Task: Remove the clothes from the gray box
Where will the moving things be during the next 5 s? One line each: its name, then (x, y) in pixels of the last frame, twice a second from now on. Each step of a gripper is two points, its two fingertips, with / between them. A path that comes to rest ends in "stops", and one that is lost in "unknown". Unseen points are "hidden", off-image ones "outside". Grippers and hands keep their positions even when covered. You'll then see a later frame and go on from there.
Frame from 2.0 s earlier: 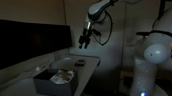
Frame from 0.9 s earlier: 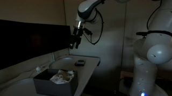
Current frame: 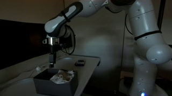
gripper: (54, 64)/(52, 67) (57, 70)/(57, 74) (63, 77)/(65, 81) (61, 80)/(63, 82) (59, 79)/(59, 79) (55, 75)/(55, 75) (47, 62)/(47, 62) (54, 70)/(55, 71) (57, 79)/(60, 80) (57, 83)/(60, 85) (58, 84)/(59, 85)

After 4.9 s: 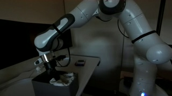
white cloth: (62, 80) (62, 80) (51, 73) (38, 68) (24, 68) (11, 68) hidden hidden hidden hidden hidden
gripper: (58, 84)/(60, 85) (58, 84)/(59, 85) (50, 74)/(50, 74) (35, 49)/(36, 50) (11, 33)/(12, 33) outside outside outside (16, 52)/(25, 52) (39, 64)/(45, 65) (49, 69)/(53, 72)

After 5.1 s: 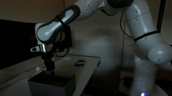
olive green garment: (54, 83) (54, 83) (54, 83) hidden hidden (54, 83) (52, 78) (40, 65) (28, 52) (16, 41) (7, 59)
gripper: (49, 71)/(53, 75) (54, 80)/(58, 86) (56, 88)/(60, 95) (57, 90)/(60, 95) (58, 90)/(58, 92) (58, 88)/(58, 89) (53, 76)/(53, 76) (43, 51)/(43, 52) (30, 31)/(30, 31) (7, 19)/(7, 20) outside

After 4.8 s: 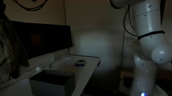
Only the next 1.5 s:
olive green garment: (8, 51) (7, 72) (7, 84) hidden

